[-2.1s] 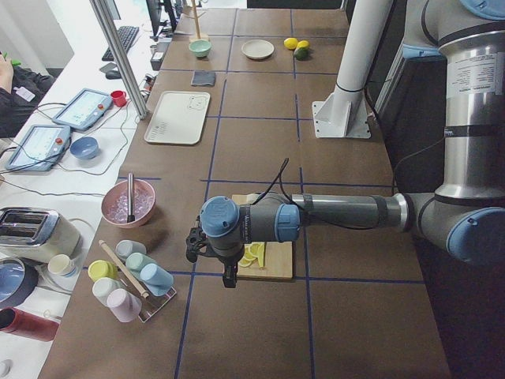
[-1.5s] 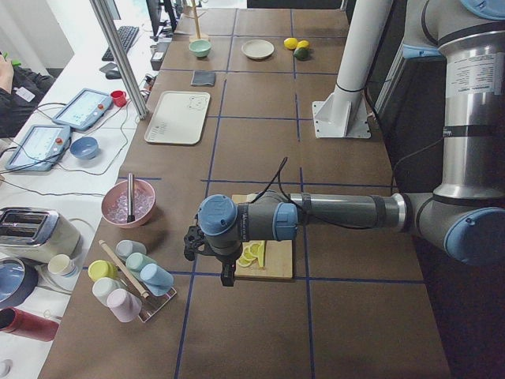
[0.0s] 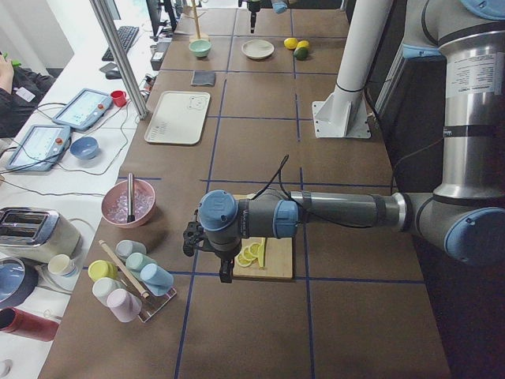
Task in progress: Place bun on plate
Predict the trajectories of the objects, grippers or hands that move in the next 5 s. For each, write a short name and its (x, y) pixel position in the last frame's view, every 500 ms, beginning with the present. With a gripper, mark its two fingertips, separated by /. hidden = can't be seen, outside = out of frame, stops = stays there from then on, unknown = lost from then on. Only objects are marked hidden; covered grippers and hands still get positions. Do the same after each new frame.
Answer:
round cream plate: (257, 49) (257, 49) (257, 49) (257, 48) (257, 47) (253, 42) (239, 49) (233, 85) (247, 110) (250, 113) (252, 113)
robot's right gripper: (254, 36)/(254, 30) (259, 44)/(259, 38) (260, 45)/(260, 39) (261, 46)/(261, 42) (261, 45)/(261, 45) (258, 36)/(258, 36) (240, 38)/(240, 38) (238, 78)/(238, 78) (251, 103)/(251, 103) (255, 103)/(255, 103) (256, 103)/(256, 102)

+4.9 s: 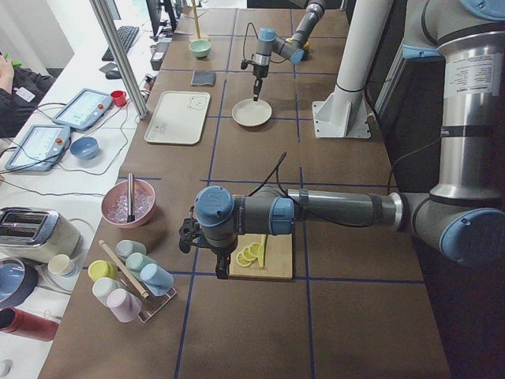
small white bun: hidden hidden (254, 201) (254, 201) (254, 201) (254, 201) (254, 201) (254, 201) (254, 201) (253, 191) (251, 174)
robot's left gripper: (226, 273)/(229, 244) (223, 269)/(227, 241) (226, 219)/(229, 194) (241, 203)/(241, 181) (251, 201)/(250, 182) (257, 208)/(256, 190) (256, 212)/(255, 193) (256, 210)/(256, 195) (255, 206)/(255, 199) (256, 202)/(256, 197) (250, 178)/(251, 173)
robot's right gripper: (256, 103)/(256, 102) (255, 101)/(257, 98) (249, 83)/(252, 78) (236, 62)/(237, 54) (235, 42)/(234, 34) (237, 31)/(236, 24) (239, 29)/(238, 22) stops

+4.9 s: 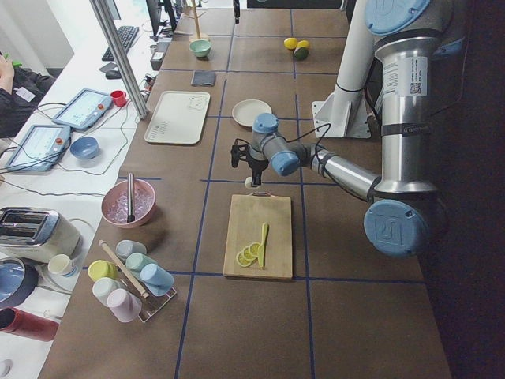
small white bun: (252, 182) (247, 144) (248, 120) (252, 108) (253, 110) (253, 113) (253, 113) (253, 113) (253, 113) hidden hidden
robot's left gripper: (254, 187)/(254, 182) (245, 145)/(245, 142) (249, 122)/(249, 119) (255, 109)/(254, 106) (255, 110)/(254, 107) (254, 114)/(253, 111) (254, 118)/(252, 108) (250, 112)/(249, 101) (240, 125)/(243, 113) (226, 153)/(234, 139) (210, 205)/(222, 185)
robot's right gripper: (239, 26)/(238, 19) (244, 18)/(243, 12) (254, 9)/(252, 4) (256, 7)/(255, 2) (256, 6)/(255, 2) (255, 6)/(254, 2) (255, 6)/(254, 2) (255, 6)/(254, 2) (253, 5)/(252, 0) stops

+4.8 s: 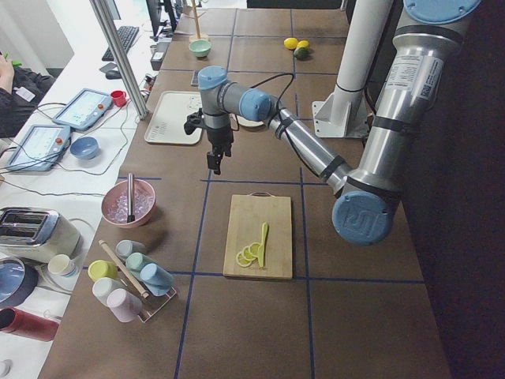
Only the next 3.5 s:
robot's left gripper: (218, 175)/(228, 159) (208, 239)/(219, 215) (216, 282)/(224, 254) (219, 287)/(225, 258) (219, 286)/(225, 257) (218, 286)/(224, 257) (219, 290)/(225, 260) (219, 290)/(225, 260)

